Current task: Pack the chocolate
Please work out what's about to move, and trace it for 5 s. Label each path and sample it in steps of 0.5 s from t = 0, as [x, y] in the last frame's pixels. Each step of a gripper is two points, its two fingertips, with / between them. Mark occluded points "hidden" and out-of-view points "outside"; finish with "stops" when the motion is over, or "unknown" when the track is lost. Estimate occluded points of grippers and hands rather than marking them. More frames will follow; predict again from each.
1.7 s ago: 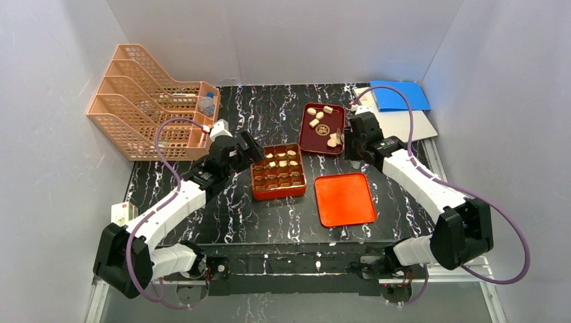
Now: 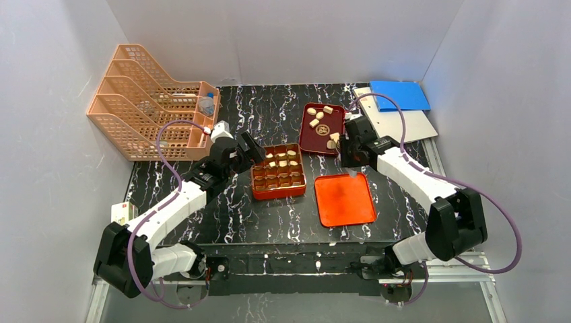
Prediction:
metal tongs: [344, 158] [341, 161] [339, 163] [340, 160] [336, 150] [317, 154] [284, 170] [275, 174] stops
white chocolate piece: [331, 144] [331, 144] [331, 143] [331, 140] [326, 133] [303, 138] [266, 156] [258, 162] stops
robot's left gripper: [245, 159]/[264, 148] [245, 160]/[264, 148] [245, 160]/[264, 148] [245, 160]/[264, 149] [245, 160]/[264, 149] [238, 159]/[258, 147] stops
robot's right gripper: [342, 162]/[351, 162] [337, 166]/[348, 165] [336, 164]/[345, 163] [337, 162]/[346, 161] [336, 150]/[346, 149] [314, 156]/[323, 154] [286, 173]/[295, 169] [275, 178]/[283, 173] stops

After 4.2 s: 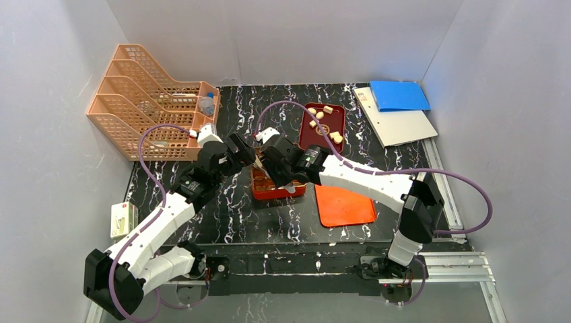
metal tongs: [274, 175] [274, 174] [274, 173] [274, 172] [274, 172] [276, 169] [283, 162] hidden hidden [358, 147] [358, 146]
robot's left gripper: [233, 160]/[253, 148] [234, 160]/[253, 148] [234, 160]/[254, 147] [234, 160]/[254, 147] [235, 160]/[254, 148] [235, 160]/[255, 148] [235, 158]/[255, 146] [235, 159]/[255, 147] [235, 167]/[254, 155] [236, 173]/[255, 161] [237, 173]/[256, 161]
robot's right gripper: [273, 180]/[282, 175] [274, 179]/[282, 174] [274, 179]/[282, 174] [273, 179]/[282, 173] [273, 179]/[282, 173] [275, 173]/[280, 169] [287, 162]/[293, 159] [351, 150]/[358, 150] [364, 144]/[370, 145] [359, 143]/[365, 143] [355, 139]/[367, 140]

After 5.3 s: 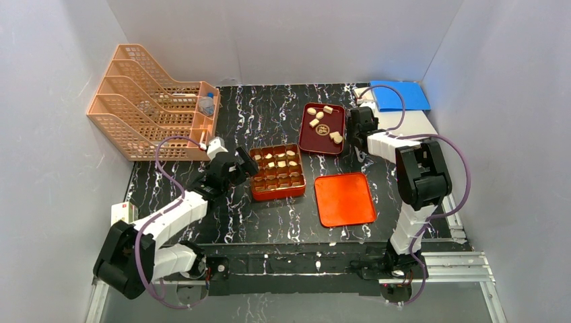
orange square lid: [344, 200] [344, 200] [344, 200] [344, 200] [343, 199] [341, 196] [339, 192] [335, 183] [319, 165] [301, 155] [285, 149]
robot's left gripper: [237, 173]/[256, 161] [236, 169]/[255, 158] [233, 172]/[252, 159] [232, 173]/[250, 161] [232, 173]/[251, 161] [233, 172]/[251, 160] [233, 172]/[251, 160] [233, 165]/[252, 153] [249, 163]/[263, 151] [258, 164]/[261, 151] [259, 160]/[254, 149]
robot's right gripper: [353, 137]/[368, 138] [354, 127]/[369, 129] [320, 174]/[333, 171] [317, 208]/[329, 205] [317, 211]/[328, 208] [314, 208]/[320, 206] [317, 204]/[317, 204] [320, 191]/[320, 191] [302, 171]/[302, 171] [294, 159]/[294, 159] [290, 153]/[290, 153]

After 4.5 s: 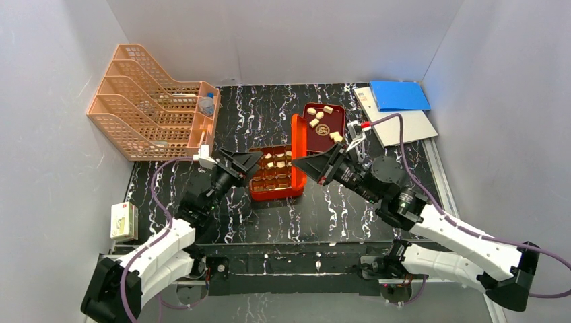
orange square lid: [299, 154] [284, 150] [273, 153] [266, 159] [263, 154] [269, 156] [274, 157] [276, 158] [278, 163] [280, 164] [280, 158]
robot's left gripper: [258, 163]/[260, 151] [259, 161]/[254, 149] [260, 158]/[253, 147] [261, 157]/[252, 148] [242, 148]/[241, 147] [248, 149]/[247, 149] [254, 149]/[254, 148] [253, 153]/[253, 152] [253, 159]/[253, 157] [241, 183]/[247, 173] [239, 182]/[244, 173]
robot's right gripper: [294, 160]/[294, 160] [290, 153]/[290, 153] [288, 154]/[288, 154] [281, 155]/[281, 155] [292, 150]/[292, 150] [289, 151]/[288, 154] [289, 156]/[293, 158] [289, 157]/[293, 159] [289, 159]/[292, 161] [294, 151]/[295, 152] [291, 147]/[292, 149]

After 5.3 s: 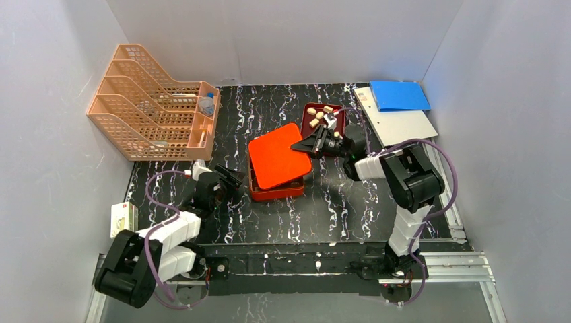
robot's left gripper: [238, 182]/[244, 172] [237, 179]/[242, 170] [237, 179]/[242, 170] [238, 179]/[243, 170] [239, 180]/[244, 171] [241, 174]/[246, 166] [241, 175]/[246, 166] [237, 173]/[242, 164] [235, 173]/[238, 168] [240, 169]/[244, 165] [242, 167]/[246, 164]
robot's right gripper: [291, 146]/[292, 147] [294, 150]/[294, 152] [290, 155]/[290, 157] stops

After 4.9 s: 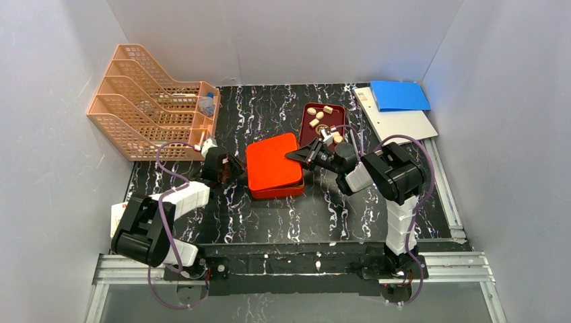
robot's right gripper: [286, 153]/[287, 155] [286, 153]/[287, 157] [286, 152]/[289, 157] [287, 151]/[290, 156] [289, 151]/[292, 156] [295, 149]/[299, 154] [300, 149]/[304, 154] [303, 149]/[307, 154] [305, 151]/[310, 156] [304, 156]/[311, 162] [302, 155]/[310, 162]

